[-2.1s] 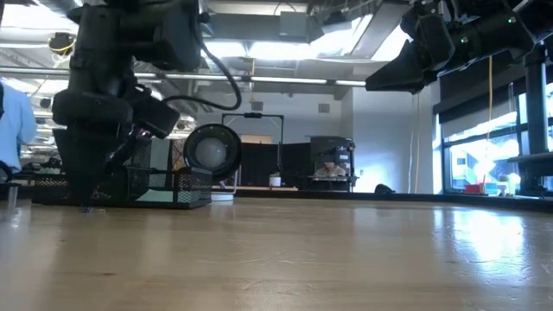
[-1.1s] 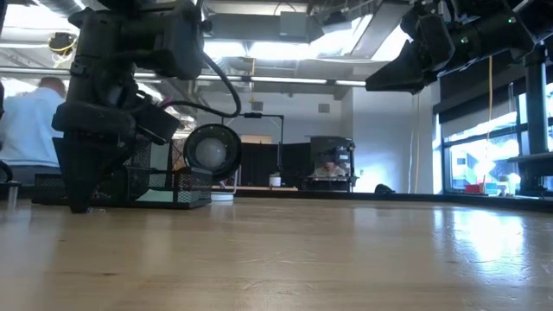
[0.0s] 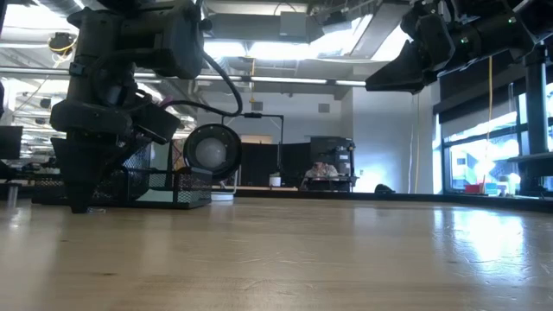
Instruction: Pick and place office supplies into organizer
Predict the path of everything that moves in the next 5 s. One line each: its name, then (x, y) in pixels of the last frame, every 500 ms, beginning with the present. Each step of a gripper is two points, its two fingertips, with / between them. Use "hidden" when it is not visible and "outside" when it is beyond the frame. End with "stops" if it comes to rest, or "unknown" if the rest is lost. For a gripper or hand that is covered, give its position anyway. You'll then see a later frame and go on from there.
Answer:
small binder clip: (92, 209) (92, 209) (92, 209) (92, 209) (96, 197) (99, 188) (100, 182) (102, 177) (98, 184) (95, 191) (95, 191)
robot's left gripper: (87, 213)/(85, 218) (90, 213)/(90, 218) (92, 214)/(92, 218) (92, 214)/(93, 217) (90, 213)/(90, 215) (105, 174)/(106, 174) (101, 147)/(102, 149) (101, 161)/(102, 165) (99, 162)/(100, 167) (106, 153)/(106, 158) (146, 82)/(147, 83)

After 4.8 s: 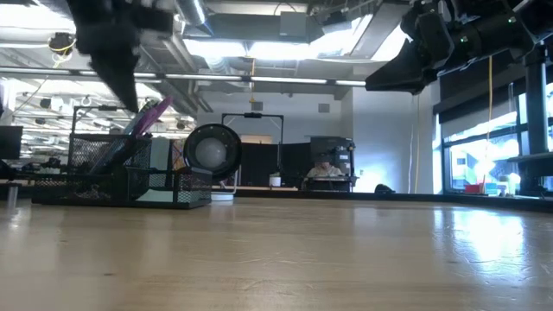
robot's left gripper: (132, 115)/(132, 117) (158, 48)/(160, 47) (148, 47)/(149, 46) (141, 48)/(140, 45) (133, 53)/(133, 51) (144, 68)/(145, 66) (143, 80)/(145, 79) (148, 91)/(149, 90) (147, 95)/(148, 95) stops
robot's right gripper: (367, 78)/(367, 83) (366, 64)/(367, 70) (397, 49)/(397, 55) (406, 63)/(406, 69) (406, 60)/(406, 66) (405, 57)/(405, 64) (416, 46)/(417, 53) (435, 43)/(434, 49) (427, 72)/(427, 78) stops

